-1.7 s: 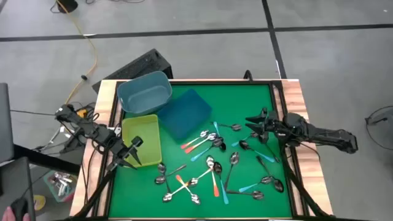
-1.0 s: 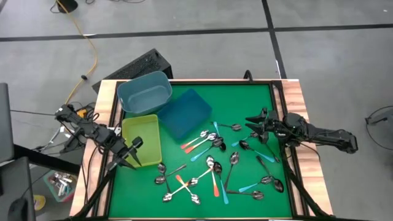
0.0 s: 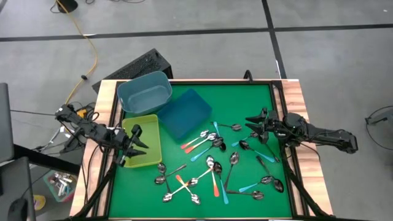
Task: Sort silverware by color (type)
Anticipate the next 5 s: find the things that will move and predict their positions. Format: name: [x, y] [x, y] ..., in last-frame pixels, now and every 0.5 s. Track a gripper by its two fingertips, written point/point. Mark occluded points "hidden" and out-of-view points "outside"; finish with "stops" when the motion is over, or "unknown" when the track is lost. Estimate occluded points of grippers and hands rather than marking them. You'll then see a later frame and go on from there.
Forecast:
robot's left gripper: [149, 149]/[146, 153] [148, 145]/[146, 149] [145, 135]/[143, 138] [140, 126]/[137, 129] [137, 111]/[137, 114] [131, 100]/[132, 102] [131, 101]/[133, 103] [134, 103]/[135, 106] stops
robot's right gripper: [245, 125]/[245, 119] [245, 125]/[245, 119] [246, 121]/[246, 116] [251, 113]/[251, 109] [256, 102]/[258, 97] [238, 105]/[243, 98] [228, 114]/[233, 106] [224, 123]/[228, 116] [225, 128]/[228, 120] [228, 126]/[228, 126] [229, 126]/[229, 125]

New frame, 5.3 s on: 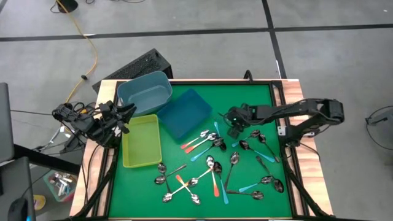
black spoon: [229, 118] [213, 110] [193, 110] [167, 122] [148, 131] [141, 134] [141, 136] [141, 136] [142, 136] [143, 138] [145, 143]
robot's left gripper: [135, 105]/[137, 107] [135, 105]/[137, 107] [134, 104]/[136, 106] [134, 104]/[136, 106] [128, 98]/[129, 101] stops
robot's right gripper: [231, 121]/[231, 121] [211, 105]/[212, 104] [185, 112]/[185, 112] [157, 127]/[157, 127] [149, 133]/[149, 132] [140, 134]/[140, 134] [141, 137]/[141, 137] [142, 137]/[142, 137] [143, 137]/[143, 136] [145, 136]/[144, 135] [145, 136]/[144, 132]

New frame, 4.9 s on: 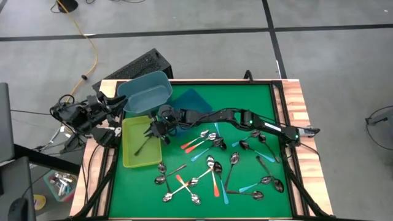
robot's right gripper: [145, 136]/[144, 133] [143, 124]/[142, 121] [182, 103]/[181, 99] [236, 85]/[236, 81] [274, 90]/[275, 87] [251, 105]/[252, 102] [234, 114]/[234, 111] [224, 128]/[225, 122] [218, 138]/[219, 131] [209, 142]/[210, 134] [206, 142]/[207, 135]

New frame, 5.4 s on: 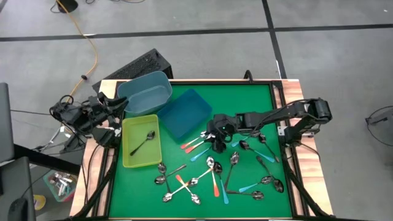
robot's left gripper: [127, 98]/[129, 101] [127, 98]/[129, 101] [128, 100]/[130, 103] [132, 103]/[134, 106] [134, 106]/[136, 110] [135, 108]/[136, 112] [135, 108]/[136, 112] [137, 110]/[139, 114] [139, 111]/[140, 114] [140, 113]/[141, 117] [138, 110]/[139, 114]
robot's right gripper: [204, 142]/[205, 135] [203, 141]/[204, 135] [203, 141]/[203, 134] [200, 140]/[200, 133] [199, 140]/[200, 133] [199, 140]/[199, 133] [198, 140]/[199, 133] stops

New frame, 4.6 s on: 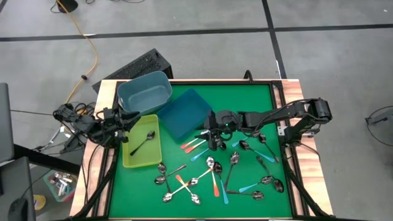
robot's left gripper: [140, 113]/[141, 117] [138, 109]/[139, 112] [138, 108]/[139, 111] [137, 108]/[139, 111] [133, 103]/[135, 105] [133, 102]/[135, 105] [134, 103]/[136, 106] [136, 106]/[138, 108] stops
robot's right gripper: [195, 137]/[195, 130] [198, 138]/[199, 131] [205, 145]/[207, 139] [208, 148]/[212, 143] [212, 146]/[216, 141] [208, 153]/[211, 146] [205, 149]/[205, 142] [202, 147]/[202, 140] [197, 145]/[196, 138] [194, 145]/[193, 139] [191, 144]/[191, 137]

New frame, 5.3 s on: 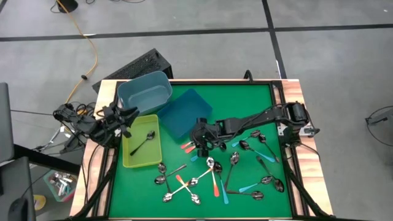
blue-handled spoon: [208, 149] [208, 149] [208, 149] [207, 148] [207, 147] [205, 144] [204, 143] [199, 138] [181, 114] [162, 94] [149, 85]
robot's right gripper: [191, 143]/[191, 136] [193, 145]/[192, 138] [204, 152]/[202, 144] [208, 153]/[206, 145] [208, 149]/[208, 144] [209, 149]/[209, 148] [208, 150]/[208, 149] [200, 139]/[200, 139] [179, 112]/[179, 112] [159, 92]/[159, 91] [147, 84]/[147, 83]

